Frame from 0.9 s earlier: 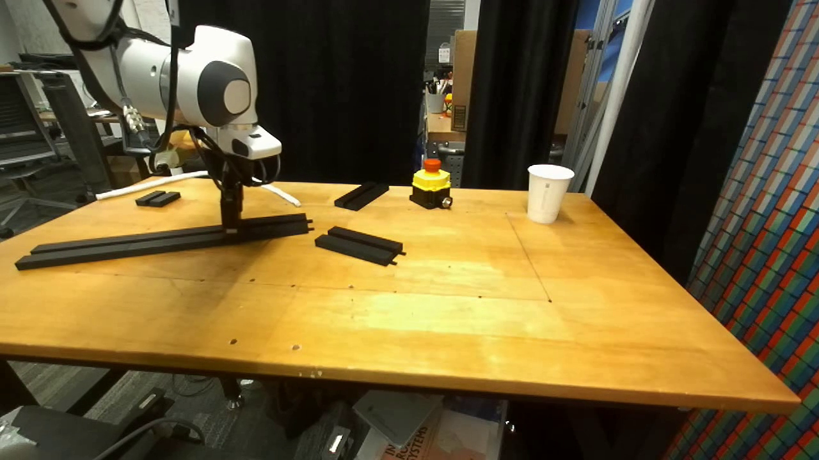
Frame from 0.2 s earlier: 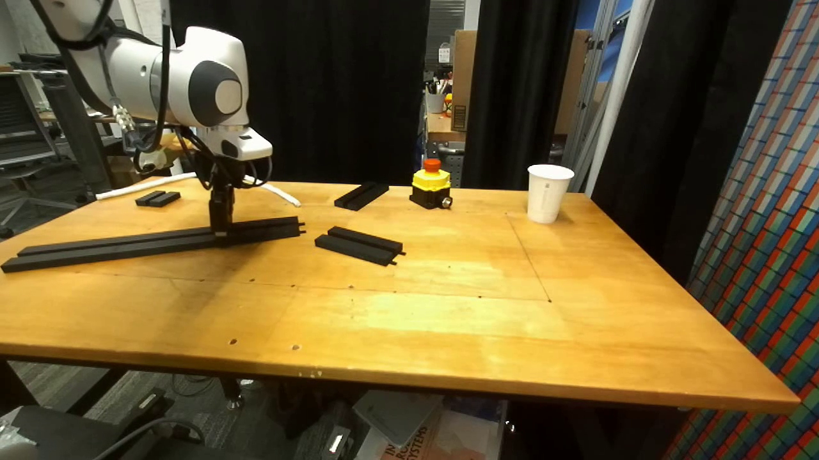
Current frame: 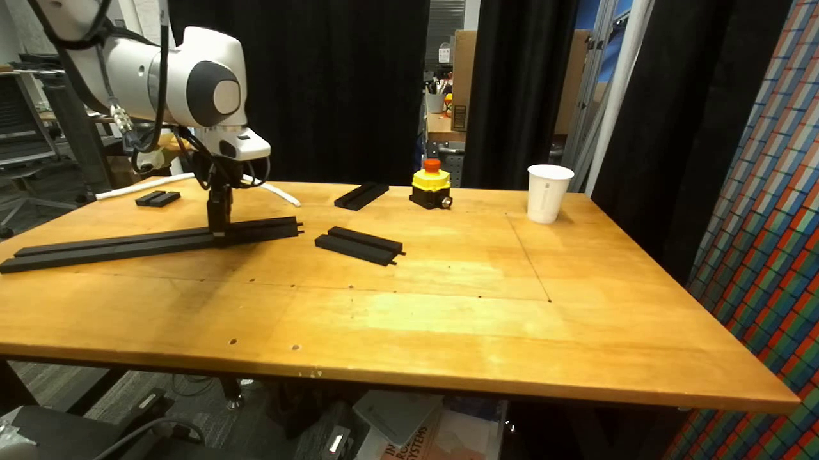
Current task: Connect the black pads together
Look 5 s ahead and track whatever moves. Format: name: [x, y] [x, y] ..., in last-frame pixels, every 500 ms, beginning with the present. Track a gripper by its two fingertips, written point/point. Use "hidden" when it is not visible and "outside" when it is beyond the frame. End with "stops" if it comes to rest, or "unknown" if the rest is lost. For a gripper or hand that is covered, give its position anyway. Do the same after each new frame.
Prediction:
long black track: [162, 243] [158, 243] [148, 243] [145, 242] [141, 242] stops
gripper: [222, 246]/[225, 230] [218, 246]/[221, 230] [207, 247]/[212, 231] [199, 246]/[203, 230] [197, 246]/[201, 229] [196, 244]/[199, 227] [197, 242]/[200, 225] stops

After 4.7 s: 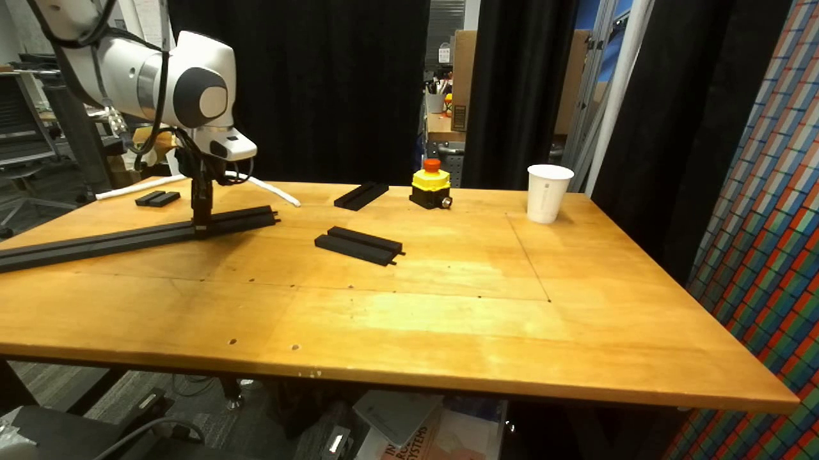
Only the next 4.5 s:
gripper: [202, 238]/[200, 222] [201, 238]/[200, 222] [201, 237]/[199, 222] [198, 236]/[196, 221] [193, 234]/[192, 220] [193, 234]/[193, 221] [192, 234]/[192, 221] [187, 232]/[184, 219] stops

